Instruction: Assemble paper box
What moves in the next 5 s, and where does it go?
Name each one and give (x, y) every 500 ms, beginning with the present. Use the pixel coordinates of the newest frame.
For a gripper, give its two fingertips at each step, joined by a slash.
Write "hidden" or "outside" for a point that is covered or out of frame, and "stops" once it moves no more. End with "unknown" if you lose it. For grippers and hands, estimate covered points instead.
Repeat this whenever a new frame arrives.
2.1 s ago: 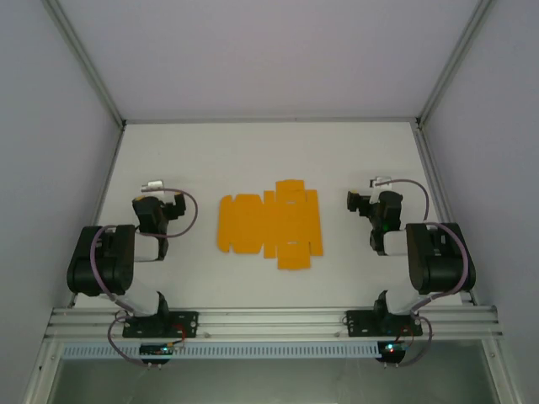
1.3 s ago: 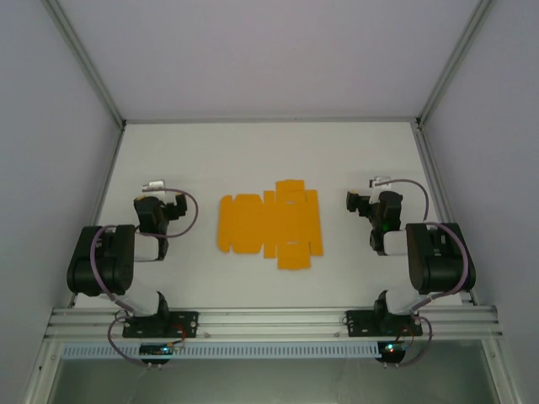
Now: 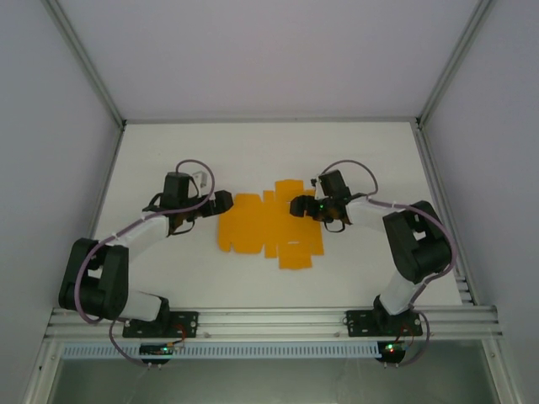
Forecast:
orange paper box: (272, 224) (271, 221) (271, 200) (270, 179) (272, 172) (272, 172) (266, 200) (261, 222) (259, 221) (261, 216) (255, 220)
robot's left gripper: (210, 203)/(231, 197) (221, 214)/(238, 208) (239, 203)/(239, 203) (232, 173)/(232, 173) (229, 166)/(230, 166) (216, 176)/(224, 169) (182, 205)/(205, 192) (199, 191)/(219, 181) (227, 180)/(244, 174) (239, 189)/(252, 182) (247, 185)/(254, 181)
robot's right gripper: (291, 208)/(308, 211) (291, 206)/(308, 210) (292, 204)/(309, 209) (309, 182)/(328, 186) (315, 181)/(320, 183) (317, 180)/(317, 180) (299, 186)/(299, 186) (277, 189)/(277, 189) (272, 184)/(272, 184) (275, 180)/(275, 180) (272, 186)/(272, 186)

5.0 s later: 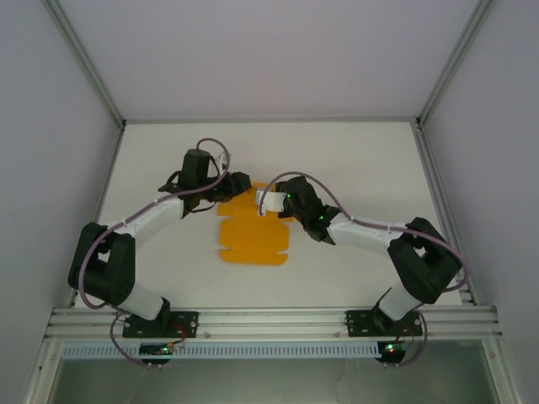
orange paper box: (255, 220) (258, 222) (259, 212) (256, 215) (255, 215) (254, 213) (254, 212) (265, 216) (264, 216) (264, 215) (269, 217)
robot's left gripper: (247, 185)/(254, 181) (241, 188)/(255, 181) (182, 222)/(206, 210) (190, 215)/(213, 205) (215, 205)/(235, 204) (235, 203)/(241, 203) (238, 202)/(238, 202) (212, 206)/(233, 201) (176, 180)/(201, 170) (195, 186)/(215, 180) (225, 202)/(239, 202)
robot's right gripper: (272, 186)/(272, 186) (272, 188)/(272, 188) (283, 179)/(283, 179) (280, 183)/(280, 183) (279, 183)/(279, 183) (276, 186)/(276, 186) (277, 185)/(277, 185) (276, 183)/(276, 183) (271, 185)/(271, 185) stops

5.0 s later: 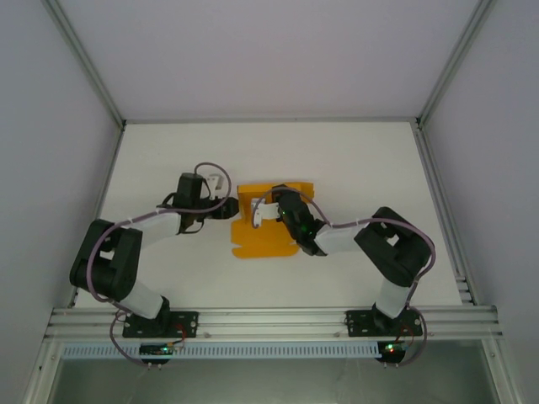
orange paper box: (269, 217) (267, 219) (264, 221) (262, 220) (264, 218) (263, 217) (258, 213) (252, 209) stops
robot's left gripper: (225, 202)/(239, 202) (228, 211)/(241, 215) (232, 203)/(243, 207) (241, 195)/(242, 196) (242, 190)/(243, 190) (242, 191)/(243, 191) (231, 192)/(232, 192) (235, 190)/(236, 190) (234, 188)/(236, 188) (234, 183)/(236, 182) (226, 188)/(227, 188)
robot's right gripper: (272, 186)/(272, 186) (270, 194)/(270, 194) (270, 198)/(270, 198) (271, 196)/(271, 196) (272, 195)/(272, 195) (272, 195)/(272, 195) (283, 196)/(300, 170) (283, 198)/(296, 182) (285, 190)/(285, 190) (286, 189)/(286, 189) (284, 189)/(308, 172)

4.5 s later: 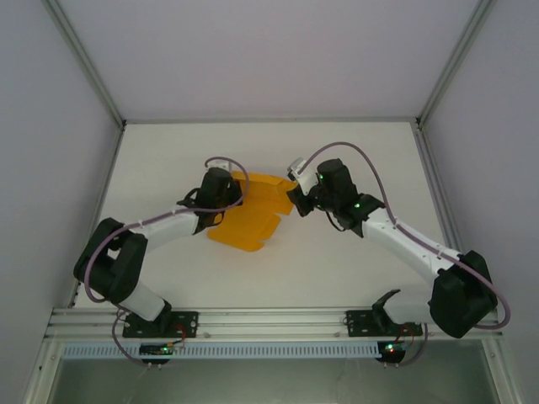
robot's left gripper: (234, 183)/(236, 182) (226, 188)/(227, 188) (224, 192)/(225, 191) (225, 193)/(227, 192) (227, 192)/(229, 191) (226, 189)/(228, 189) (232, 193)/(233, 193) (233, 195)/(234, 195) (232, 194)/(233, 194) stops
robot's right gripper: (286, 189)/(286, 188) (284, 189)/(308, 171) (277, 171)/(302, 157) (262, 191)/(285, 174) (261, 182)/(288, 166) (299, 209)/(327, 199) (281, 199)/(307, 188) (272, 199)/(297, 188) (302, 193)/(329, 183) (303, 199)/(316, 193) (277, 216)/(286, 204)

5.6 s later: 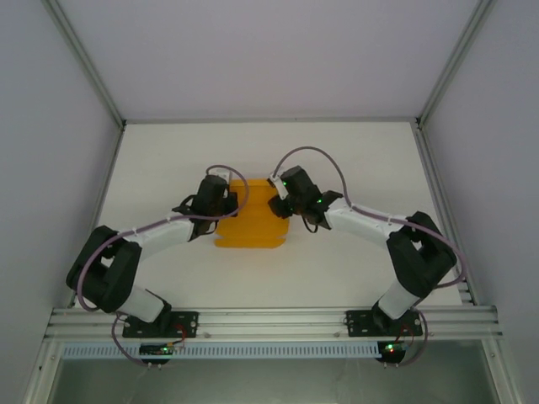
orange paper box: (252, 213) (258, 210) (264, 208) (268, 205) (267, 204) (268, 203) (270, 202) (272, 201) (275, 199) (267, 214) (259, 228)
robot's left gripper: (233, 193)/(235, 193) (239, 192)/(241, 192) (242, 191)/(244, 190) (243, 191)/(244, 191) (242, 192)/(243, 192) (244, 192)/(245, 192) (245, 191)/(247, 191) (249, 189)/(250, 188) (249, 189)/(250, 188) (246, 193)/(247, 193) (246, 204)/(247, 204)
robot's right gripper: (270, 200)/(278, 195) (283, 189)/(283, 189) (287, 187)/(288, 187) (283, 184)/(293, 183) (279, 184)/(291, 183) (279, 184)/(289, 184) (287, 181)/(289, 181) (292, 176)/(294, 175) (290, 176)/(298, 174) (270, 184)/(297, 173) (316, 181)/(346, 178)

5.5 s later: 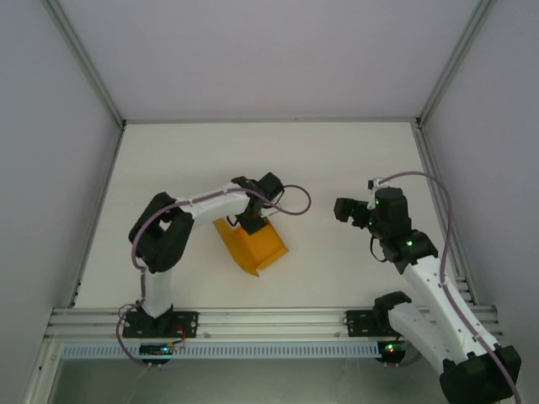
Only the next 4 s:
orange paper box: (251, 242) (256, 240) (261, 239) (264, 238) (262, 234) (268, 216) (273, 206) stops
robot's left gripper: (251, 219)/(252, 220) (256, 207)/(259, 215) (262, 180)/(277, 207) (173, 180)/(204, 178) (161, 205)/(190, 196) (162, 204)/(191, 194) (176, 201)/(203, 194) (219, 180)/(242, 191) (240, 179)/(251, 191)
robot's right gripper: (339, 200)/(368, 203) (340, 201)/(368, 205) (333, 200)/(360, 201) (278, 215)/(296, 199) (261, 222)/(268, 209) (284, 205)/(287, 204) (291, 224)/(299, 224) (289, 189)/(317, 175) (292, 187)/(300, 172)

